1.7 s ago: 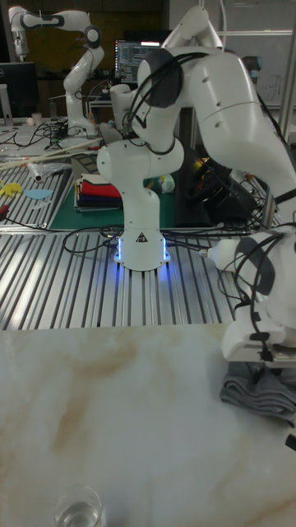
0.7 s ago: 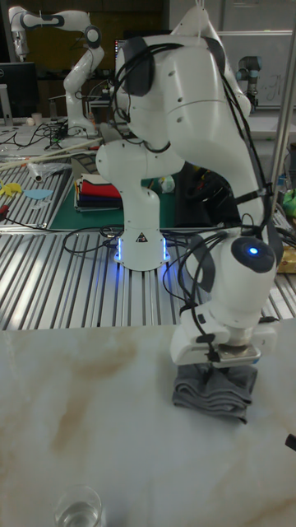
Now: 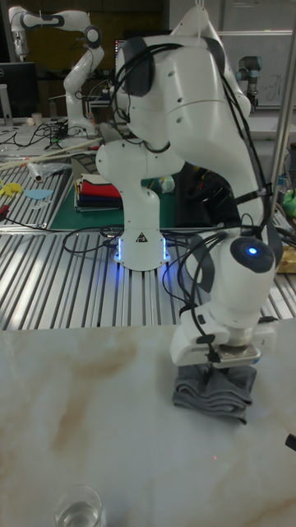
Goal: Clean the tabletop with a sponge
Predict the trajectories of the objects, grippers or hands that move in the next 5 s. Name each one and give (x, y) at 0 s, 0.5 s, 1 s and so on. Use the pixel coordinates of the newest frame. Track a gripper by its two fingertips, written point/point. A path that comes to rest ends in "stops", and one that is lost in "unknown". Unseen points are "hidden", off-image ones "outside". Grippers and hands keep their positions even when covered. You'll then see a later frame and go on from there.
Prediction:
folded gray cloth: (215, 390) (236, 387) (258, 384) (260, 378) (254, 372) (236, 367) (230, 372) (227, 378) (242, 387) (257, 395) (267, 394)
white robot gripper: (206, 382)/(223, 380) (228, 379)/(245, 378) (250, 376)/(268, 376) (252, 369)/(270, 369) (246, 364)/(264, 363) (227, 360)/(244, 359) (221, 364)/(238, 363) (219, 370)/(236, 368) (234, 379)/(251, 377) (248, 388)/(266, 387) (258, 387)/(276, 386)

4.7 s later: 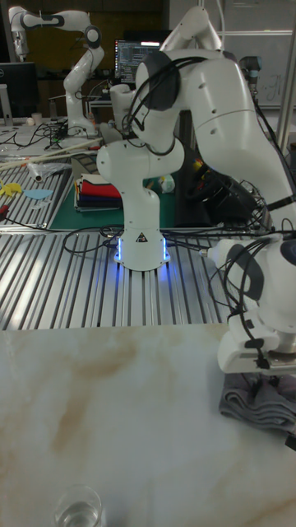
folded gray cloth: (263, 399) (270, 391) (277, 383) (266, 378) (243, 375) (223, 375) (221, 388) (241, 394) (261, 399) (278, 403) (282, 399)
white robot gripper: (254, 392)/(272, 390) (261, 384)/(278, 383) (267, 377)/(285, 376) (257, 371)/(274, 370) (234, 367)/(252, 366) (215, 367)/(232, 366) (213, 379)/(231, 378) (233, 385)/(251, 384) (253, 391)/(271, 390) (270, 395)/(288, 394) (274, 391)/(292, 391)

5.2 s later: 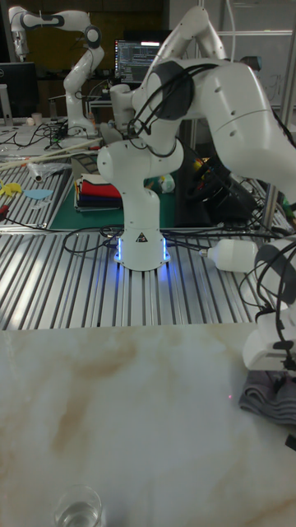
folded gray cloth: (284, 398) (261, 399) (238, 401) (216, 402) (205, 403) (194, 404) (187, 406) (180, 408) (174, 406) (168, 402) (162, 398)
white robot gripper: (276, 390)/(294, 389) (253, 391)/(270, 390) (229, 392)/(247, 391) (206, 394)/(223, 392) (196, 393)/(213, 392) (184, 393)/(202, 393) (178, 395)/(195, 394) (171, 398)/(189, 396) (166, 395)/(183, 393) (160, 390)/(177, 388) (153, 385)/(171, 384)

